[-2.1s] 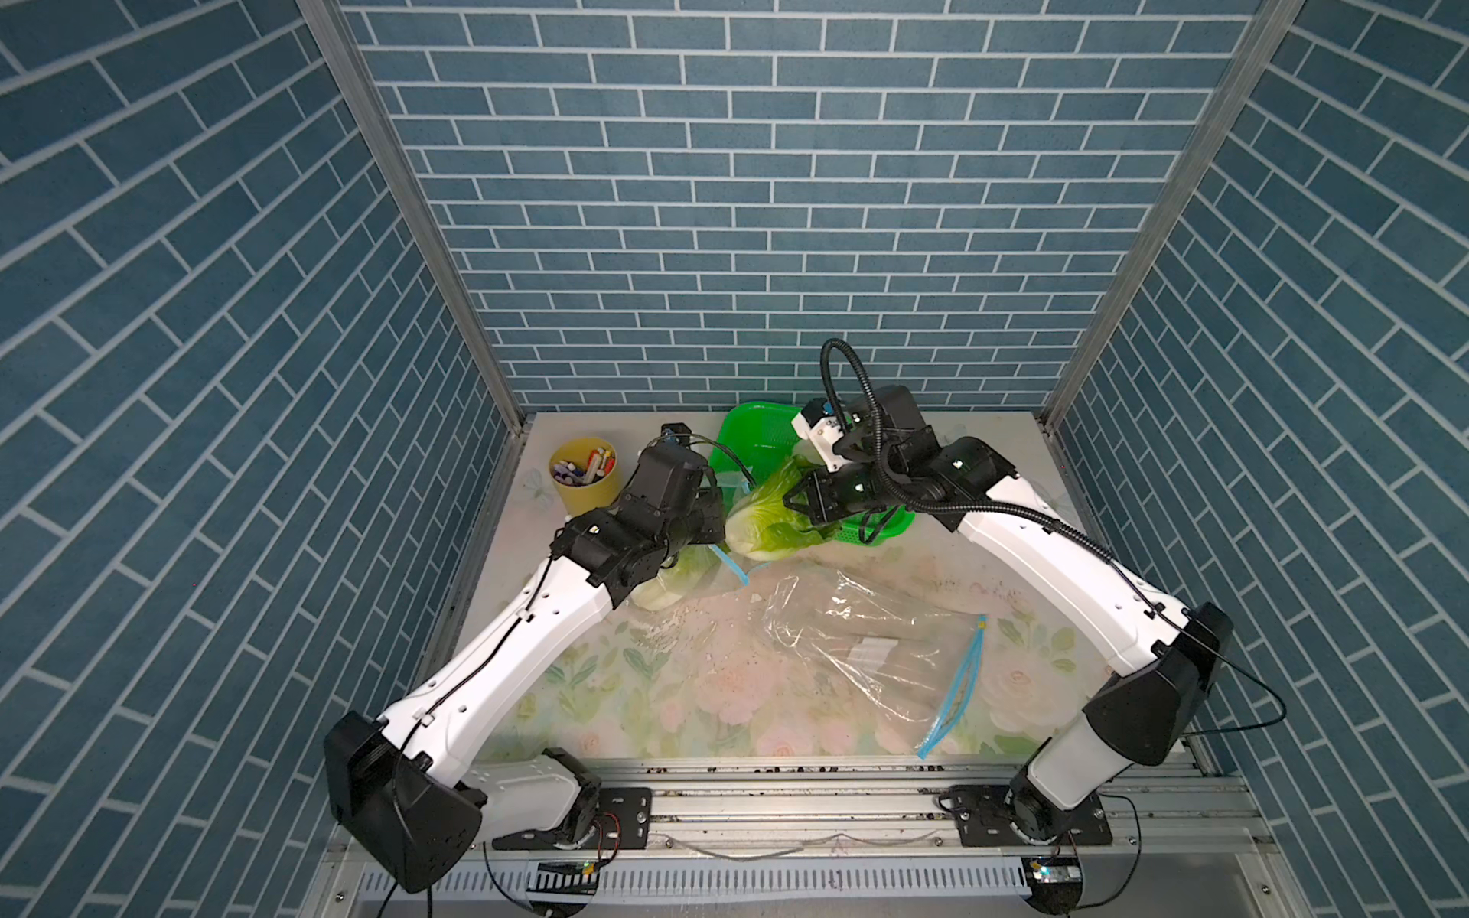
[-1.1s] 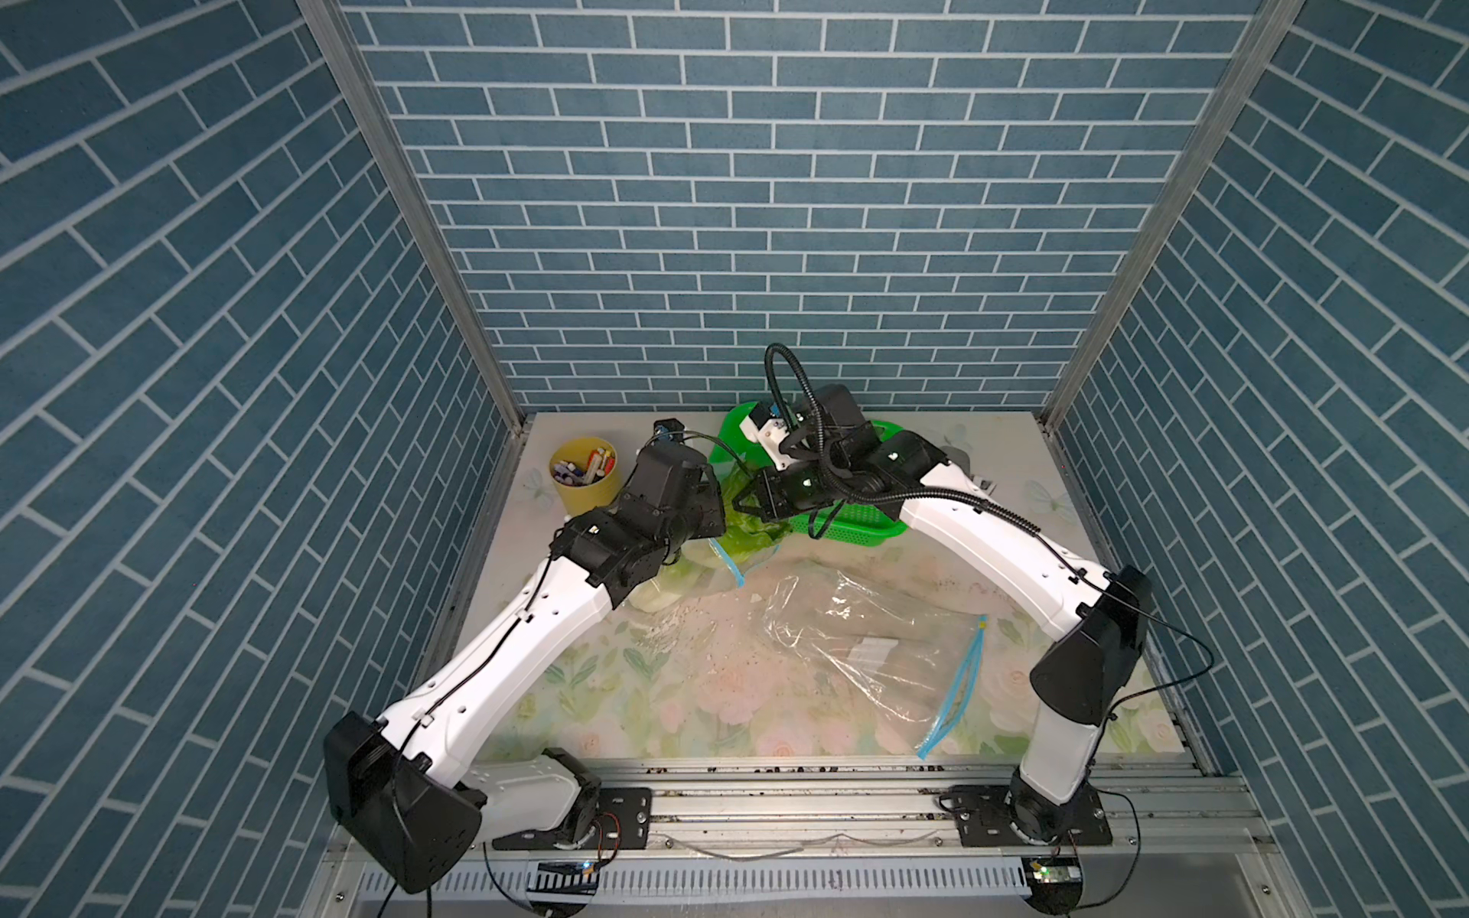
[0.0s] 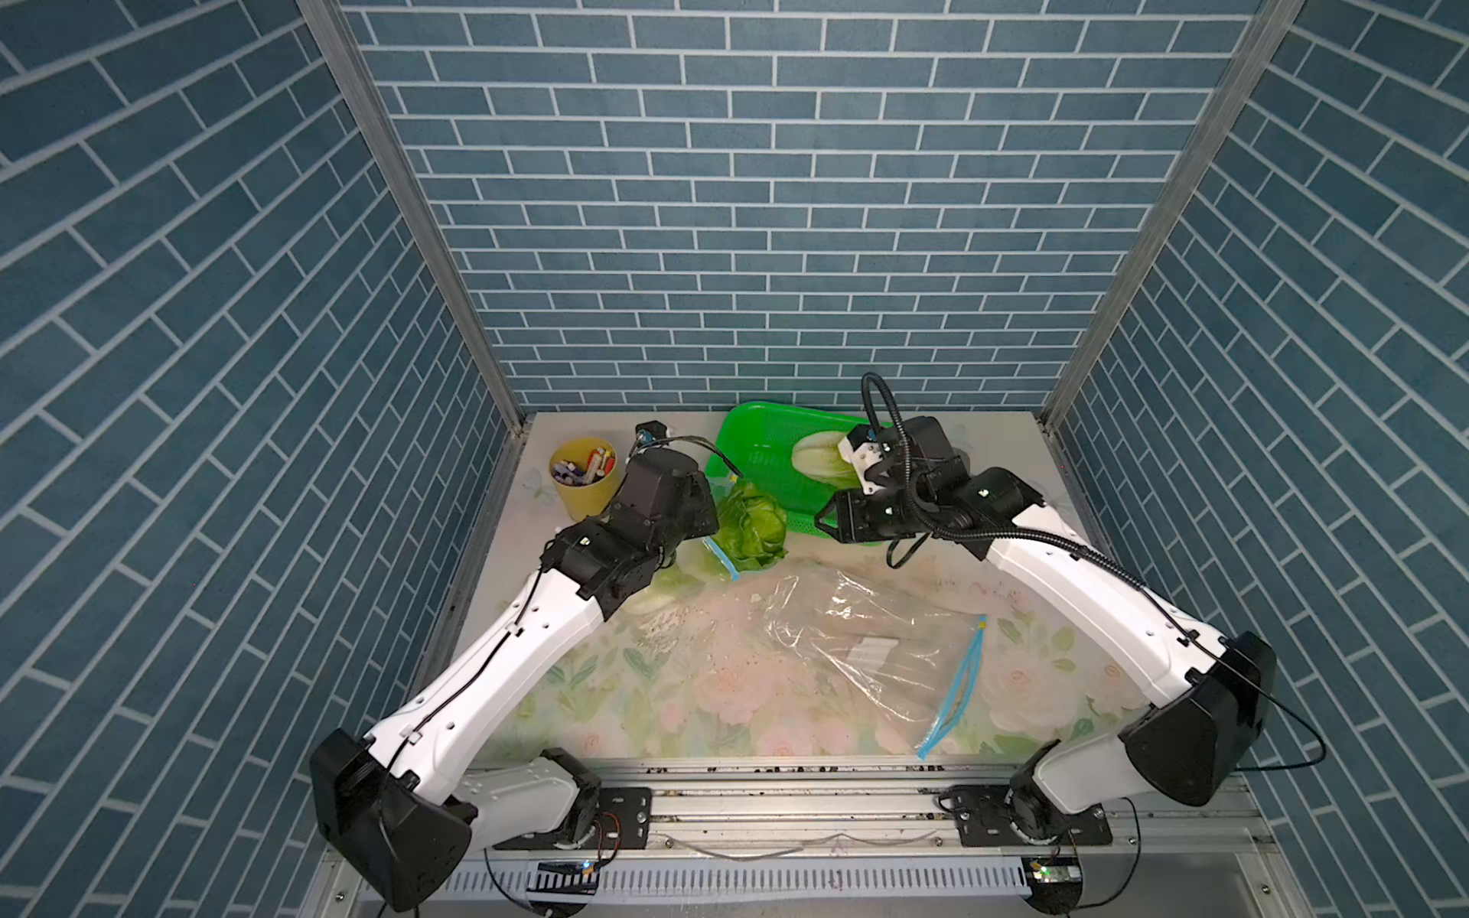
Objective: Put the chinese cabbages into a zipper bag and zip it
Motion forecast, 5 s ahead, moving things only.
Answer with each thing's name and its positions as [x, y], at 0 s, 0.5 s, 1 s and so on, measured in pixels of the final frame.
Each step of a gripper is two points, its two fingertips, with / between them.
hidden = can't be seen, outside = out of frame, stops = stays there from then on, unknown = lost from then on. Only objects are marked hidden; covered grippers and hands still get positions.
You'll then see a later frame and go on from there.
chinese cabbage: [654, 567] [654, 569] [654, 571] [654, 573] [654, 576] [654, 578] [654, 578] [654, 578] [661, 575] [678, 565] [690, 558]
clear zipper bag with yellow slider: [677, 574] [677, 575] [677, 576] [678, 576] [678, 576] [679, 576] [679, 576] [679, 576] [684, 569] [697, 553] [706, 540]
robot's left gripper: [696, 492]/[697, 492] [698, 490]/[699, 490] [702, 488]/[703, 488] [704, 489]/[704, 488] [703, 489]/[704, 489] [703, 489]/[704, 489] [704, 490]/[705, 490] [704, 490]/[705, 490] [704, 488]/[705, 487] [674, 468]/[675, 468] [664, 468]/[665, 468]
robot's right gripper: [815, 523]/[836, 521] [793, 550]/[805, 553] [777, 541]/[788, 545] [767, 539]/[781, 544] [778, 546]/[795, 551] [779, 544]/[796, 549] [776, 554]/[789, 558] [769, 556]/[778, 558] [766, 553]/[767, 553] [750, 492]/[750, 492] [744, 457]/[744, 457]

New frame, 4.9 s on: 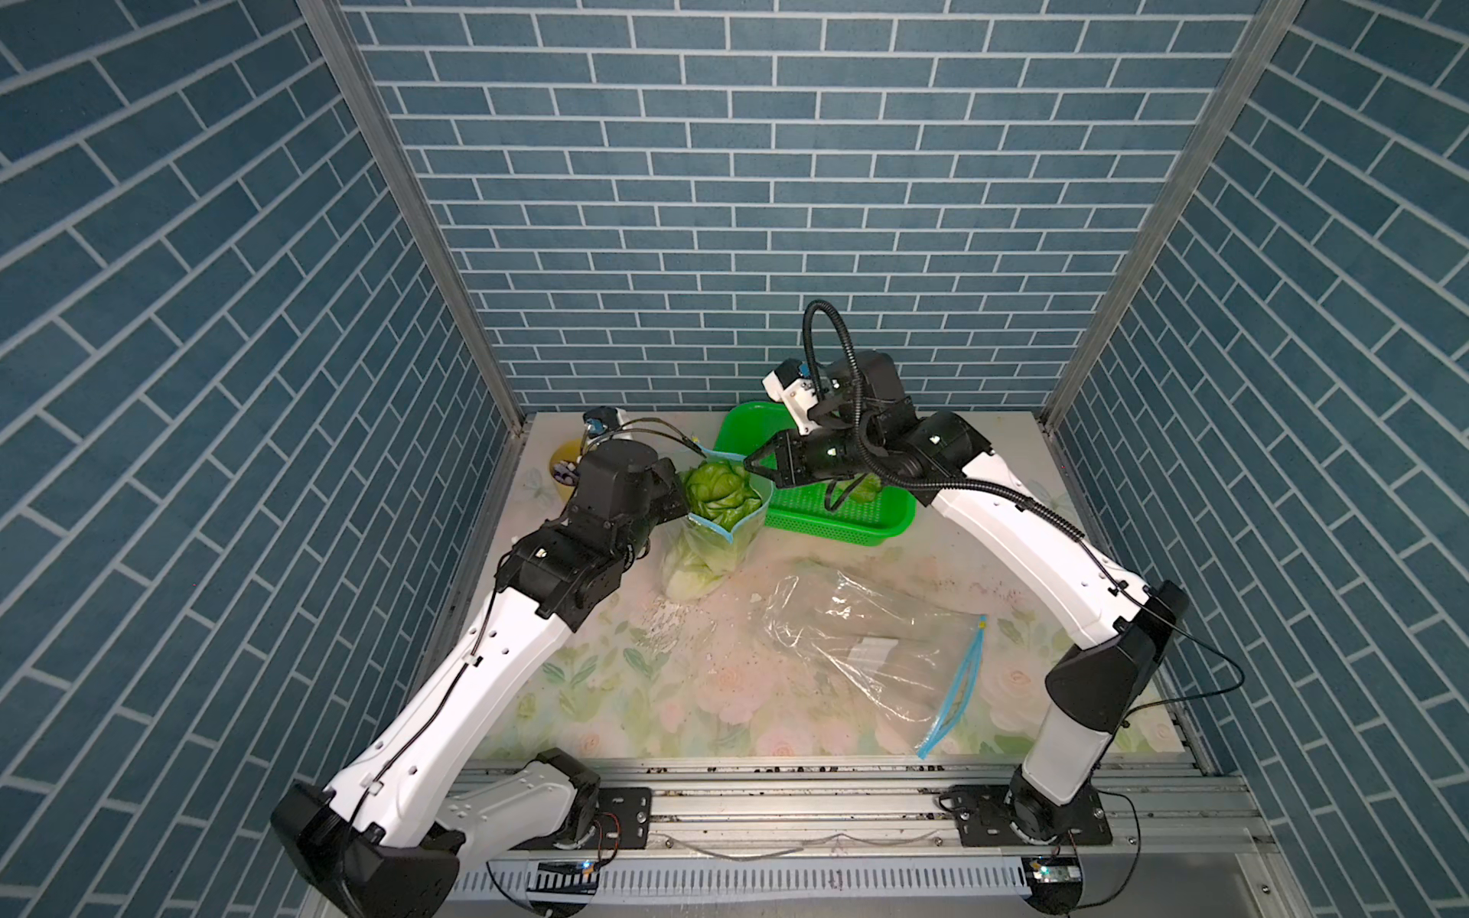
chinese cabbage: [712, 523] [709, 526] [714, 528] [720, 518] [712, 526] [707, 529] [707, 529] [707, 525] [707, 522] [722, 526] [746, 533]
chinese cabbage: [691, 558] [689, 560] [689, 560] [715, 539] [707, 543] [698, 544] [696, 544] [694, 541] [693, 538] [707, 539] [730, 541]
clear zipper bag with yellow slider: [707, 539] [702, 542] [707, 542] [715, 511] [707, 514] [700, 518] [700, 519] [699, 515] [696, 509] [711, 509] [736, 513]
robot's left gripper: [663, 469]/[664, 469] [660, 476]/[661, 476] [665, 475]/[666, 474] [664, 464]/[665, 464] [660, 475]/[661, 474] [659, 472]/[660, 471] [660, 471]/[661, 471] [664, 470]/[664, 469] [662, 464]/[663, 463] [637, 472]/[667, 461] [605, 477]/[652, 478]
robot's right gripper: [745, 466]/[745, 466] [757, 476]/[773, 472] [760, 494]/[765, 493] [742, 436]/[742, 436] [730, 448]/[732, 446] [750, 473]/[772, 461] [735, 520]/[759, 502] [733, 501]/[739, 497] [733, 486]/[733, 486] [745, 484]/[745, 484] [781, 467]/[781, 467]

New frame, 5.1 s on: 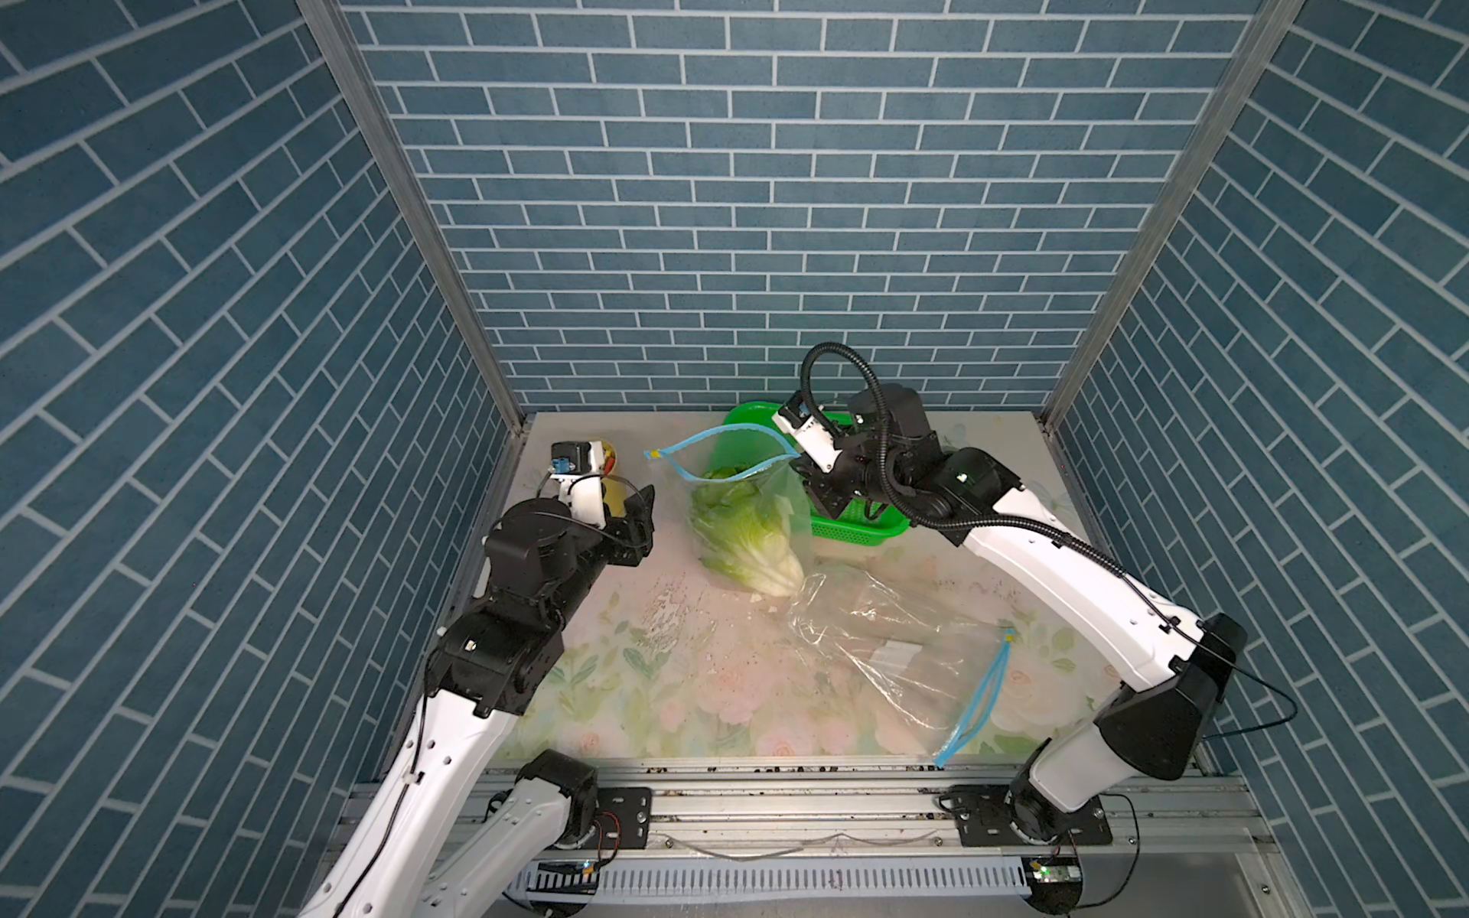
chinese cabbage: [734, 542] [736, 540] [737, 539] [737, 539] [737, 539] [737, 539] [734, 543] [712, 550] [698, 561] stops
clear zipper bag with yellow slider: [741, 514] [744, 515] [746, 516] [748, 513] [749, 511] [751, 509] [749, 511] [736, 516] [733, 531] [741, 542] [745, 544]
robot's left gripper: [608, 486]/[654, 490] [627, 506]/[671, 517] [639, 489]/[675, 502] [651, 468]/[680, 486] [668, 461]/[687, 477] [685, 468]/[689, 472] [692, 473]/[692, 473] [675, 468]/[676, 469] [696, 500]/[697, 500] stops
robot's right gripper: [792, 464]/[793, 464] [805, 467]/[805, 466] [805, 466]/[805, 466] [800, 463]/[800, 463] [801, 462]/[801, 462] [800, 462]/[800, 462] [802, 463]/[802, 463] [810, 470]/[810, 470] [799, 477]/[809, 462] [727, 492]/[732, 471] [703, 496]/[706, 480]

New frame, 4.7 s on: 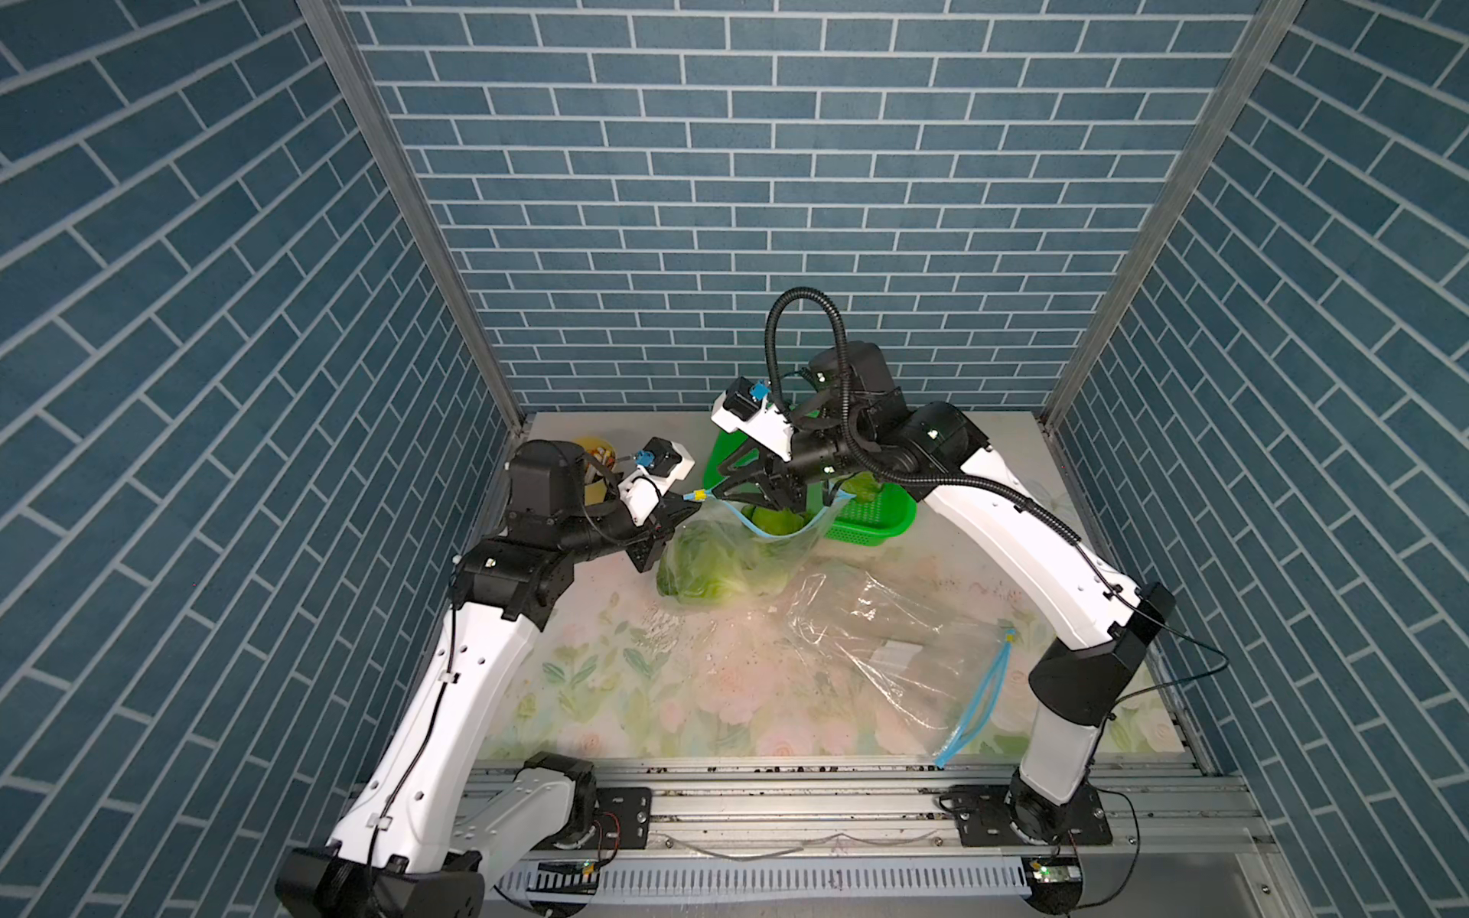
robot's left gripper: [700, 505]/[701, 505] [701, 502]/[702, 503] [702, 500]/[703, 501] [701, 498]/[702, 499] [701, 497]/[702, 497] [698, 496]/[699, 497] [699, 500]/[700, 501] [701, 499]/[701, 500] [693, 491]/[694, 491] [683, 486]/[684, 486] [672, 483]/[673, 483]
robot's right gripper: [714, 495]/[717, 475] [699, 498]/[701, 483] [696, 499]/[696, 495] [698, 506]/[699, 494] [695, 500]/[695, 495] [695, 498]/[695, 494] [702, 496]/[703, 492] [712, 493]/[713, 489] [723, 487]/[723, 484] [730, 486]/[731, 482] [737, 488]/[737, 484]

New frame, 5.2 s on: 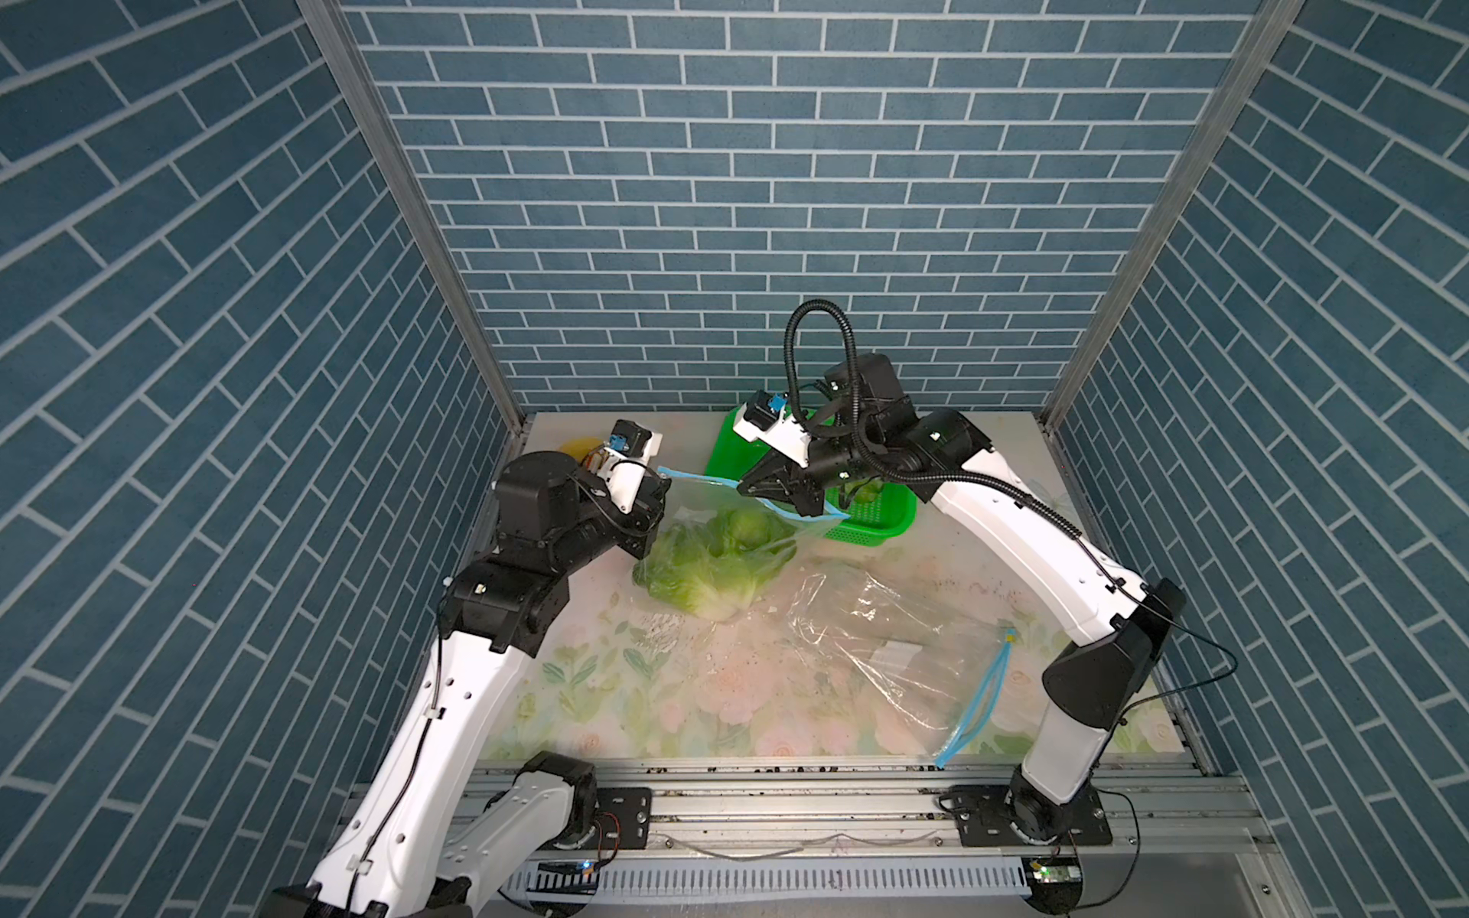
chinese cabbage: [732, 551] [725, 549] [712, 544] [687, 545] [644, 562] [574, 614] [600, 630] [611, 634] [593, 629] stops
chinese cabbage: [686, 571] [684, 569] [675, 567] [654, 565] [617, 580] [546, 627] [561, 632] [557, 620] [549, 624] [530, 631] [530, 631]
clear zipper bag with yellow slider: [721, 546] [712, 544] [700, 539] [676, 541] [638, 556] [581, 602] [609, 615] [624, 613] [619, 606] [597, 606] [597, 606]
robot's left gripper: [666, 481]/[667, 481] [644, 474]/[645, 474] [621, 469]/[622, 469] [597, 473]/[598, 473] [534, 488]/[535, 487] [561, 507]/[561, 507] [591, 507]/[623, 502] [709, 560]/[742, 562] [694, 599]/[727, 599] [686, 586]/[728, 588] [798, 558]/[842, 575]
robot's right gripper: [743, 488]/[743, 485] [757, 491]/[758, 488] [769, 497]/[770, 494] [776, 503]/[777, 500] [719, 533]/[720, 529] [668, 598]/[669, 595] [702, 589]/[719, 569] [806, 561]/[832, 550] [840, 557]/[868, 551] [850, 549]/[879, 545] [883, 550]/[912, 549]

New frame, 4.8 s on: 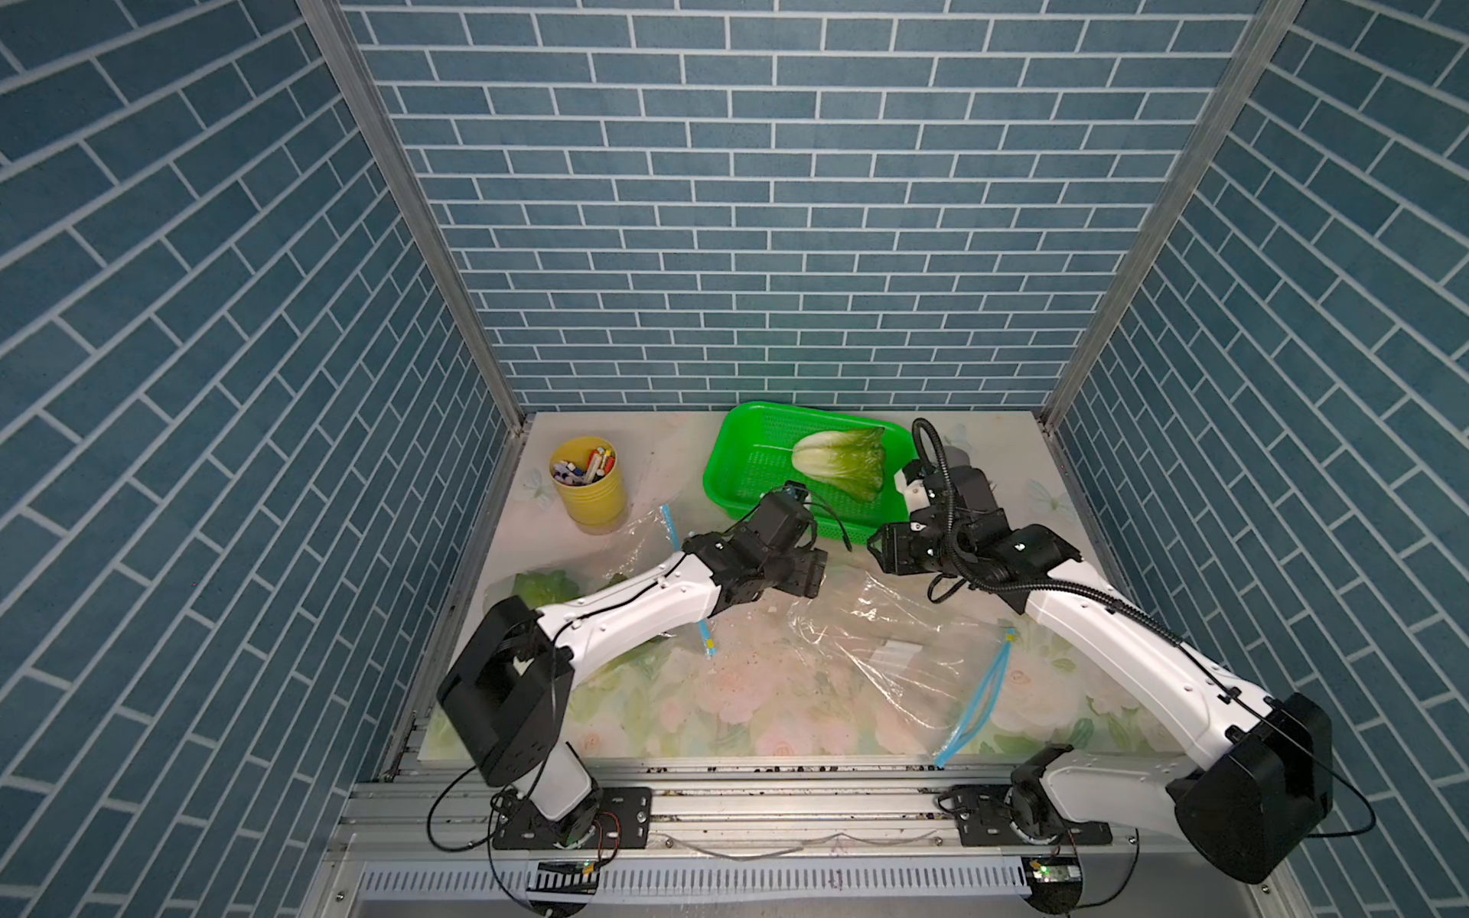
clear zipper bag with white label: [902, 654] [890, 650] [846, 633] [821, 617] [821, 609] [825, 610] [826, 610] [828, 594] [827, 568] [819, 555] [816, 556]
robot's left gripper: [777, 553]/[822, 568] [813, 571]/[839, 581] [779, 577]/[793, 581] [712, 577]/[741, 582] [722, 572]/[755, 578] [730, 573]/[764, 580] [728, 572]/[763, 578] [717, 562]/[757, 569] [720, 520]/[767, 526] [807, 510]/[857, 526] [840, 518]/[880, 534]
robot's right gripper: [871, 544]/[900, 542] [898, 553]/[927, 554] [900, 550]/[929, 553] [918, 554]/[945, 562] [922, 602]/[944, 613] [908, 608]/[924, 618] [911, 613]/[914, 614] [915, 588]/[915, 588] [912, 546]/[913, 546] [895, 530]/[895, 530] [885, 523]/[885, 523]

